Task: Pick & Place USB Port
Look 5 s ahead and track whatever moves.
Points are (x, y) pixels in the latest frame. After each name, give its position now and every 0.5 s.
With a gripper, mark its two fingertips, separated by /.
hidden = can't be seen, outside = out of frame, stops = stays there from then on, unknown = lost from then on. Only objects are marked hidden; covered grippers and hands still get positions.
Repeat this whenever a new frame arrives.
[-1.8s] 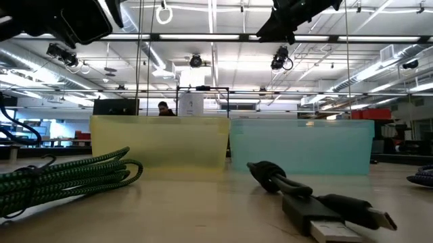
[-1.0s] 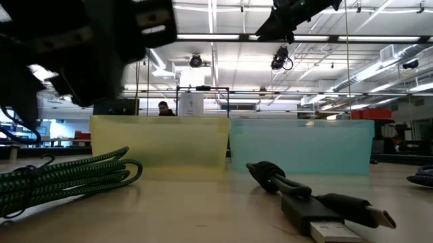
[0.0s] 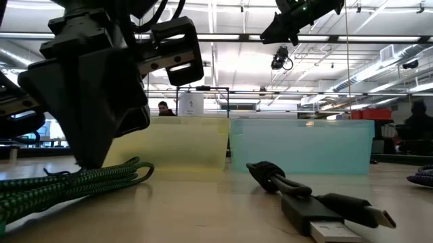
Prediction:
green braided cable: (66, 186) (66, 186) (64, 186) (58, 187) (54, 85) (105, 94) (145, 102) (155, 109) (166, 121) (172, 148) (172, 148)
robot's left gripper: (88, 164)/(89, 164) (66, 158)/(91, 149) (36, 205)/(101, 180) (57, 204)/(62, 202) (58, 89)/(61, 87) (123, 76)/(124, 75) (150, 97)/(151, 97) (159, 99)/(159, 99) (172, 115)/(173, 114) (176, 120)/(185, 111) (213, 79)/(217, 66)
robot's right gripper: (260, 38)/(262, 42) (260, 39)/(263, 44) (261, 41)/(264, 46) (262, 42)/(264, 46) (261, 41)/(264, 46) (261, 41)/(264, 46) (254, 33)/(257, 40) (251, 33)/(256, 39) (249, 29)/(254, 35) (251, 32)/(256, 38) (263, 35)/(267, 44)

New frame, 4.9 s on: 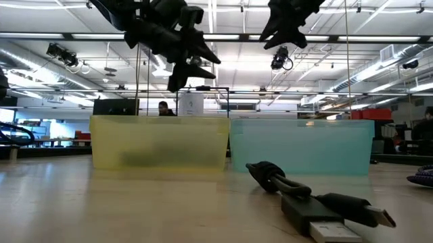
purple braided cable: (425, 177) (425, 177) (425, 177) (425, 177) (425, 177) (423, 177) (422, 178) (395, 160) (316, 110) (236, 61) (203, 96)
robot's left gripper: (214, 77)/(219, 64) (210, 80)/(214, 67) (210, 75)/(212, 61) (210, 75)/(212, 62) (209, 77)/(210, 63) (209, 77)/(210, 63) (209, 77)/(210, 63) (209, 77)/(210, 63) (209, 76)/(210, 63) (222, 47)/(220, 32) (223, 34)/(221, 19)
robot's right gripper: (260, 40)/(264, 47) (295, 20)/(303, 33) (408, 44)/outside outside outside outside outside outside (305, 44)/(305, 44) (242, 53)/(242, 53) (197, 78)/(197, 78)

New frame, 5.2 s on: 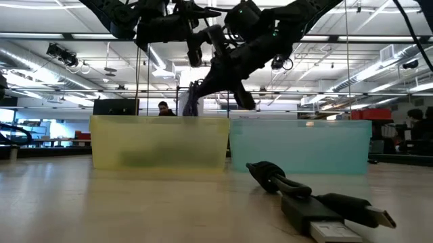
purple braided cable: (191, 105) (201, 120) (197, 134) (194, 148) stops
robot's left gripper: (223, 29)/(220, 14) (223, 24)/(220, 9) (223, 24)/(220, 10) (206, 54)/(205, 42) (140, 112)/(148, 108) (125, 125)/(134, 124) (118, 147)/(131, 147) (120, 149)/(132, 149) (125, 156)/(125, 156) (142, 128)/(142, 128) (200, 71)/(200, 71)
robot's right gripper: (196, 92)/(196, 92) (203, 107)/(203, 107) (197, 100)/(206, 112) (217, 67)/(224, 80) (251, 60)/(257, 67) (252, 61)/(257, 68) (251, 58)/(255, 66) (251, 57)/(254, 65) (251, 58)/(255, 65) (249, 57)/(253, 64) (257, 65)/(263, 71)

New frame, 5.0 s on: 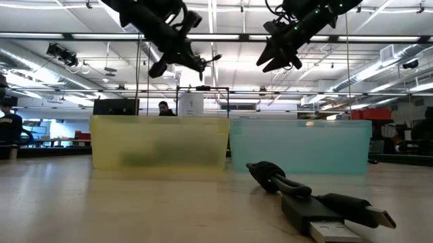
black USB cable: (204, 64) (238, 62) (265, 59) (269, 65) (262, 108) (248, 134) (245, 136) stops
robot's left gripper: (200, 71)/(200, 71) (236, 51)/(236, 51) (271, 50)/(271, 50) (272, 53)/(273, 47) (271, 54)/(275, 37) (255, 75)/(259, 60) (217, 113)/(224, 103) (216, 130)/(225, 123) (224, 146)/(233, 140) (224, 147)/(234, 142) (224, 149)/(234, 146)
robot's right gripper: (257, 65)/(263, 71) (266, 71)/(273, 76) (266, 71)/(272, 77) (267, 72)/(273, 77) (267, 72)/(273, 77) (267, 73)/(273, 78) (267, 73)/(273, 78) (262, 67)/(268, 73) stops

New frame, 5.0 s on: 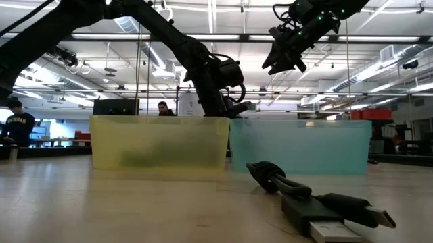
black USB cable: hidden hidden hidden hidden hidden hidden hidden (238, 86) (261, 65) (274, 68) (283, 91)
robot's left gripper: (224, 149)/(234, 146) (225, 149)/(232, 147) (224, 138)/(225, 138) (193, 98)/(198, 96) (184, 72)/(187, 69) (179, 58)/(181, 55) (177, 57)/(179, 54) (177, 57)/(179, 54) (180, 55)/(182, 53) stops
robot's right gripper: (262, 68)/(268, 73) (262, 68)/(268, 74) (261, 67)/(266, 75) (248, 109)/(255, 115) (234, 135)/(244, 141) (225, 150)/(236, 157) (230, 154)/(230, 154) (233, 80)/(233, 80) (261, 61)/(261, 61) (289, 63)/(289, 63) (284, 70)/(294, 75)

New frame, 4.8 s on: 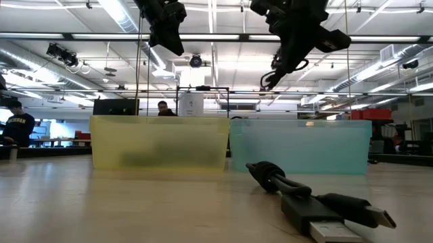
black USB cable: (281, 74) (286, 117) (291, 161) stops
black USB cable: (356, 161) (356, 161) (356, 161) (356, 161) (356, 161) (356, 161) hidden (319, 75) (311, 70) (301, 65) (296, 118)
robot's right gripper: (286, 71)/(290, 73) (308, 80)/(323, 82) (336, 104)/(349, 102) (355, 139)/(371, 139) (350, 145)/(366, 145) (349, 158)/(362, 157) (353, 163)/(353, 163) (320, 93)/(321, 93) (300, 50)/(300, 50) (294, 62)/(295, 63) (288, 58)/(297, 69)

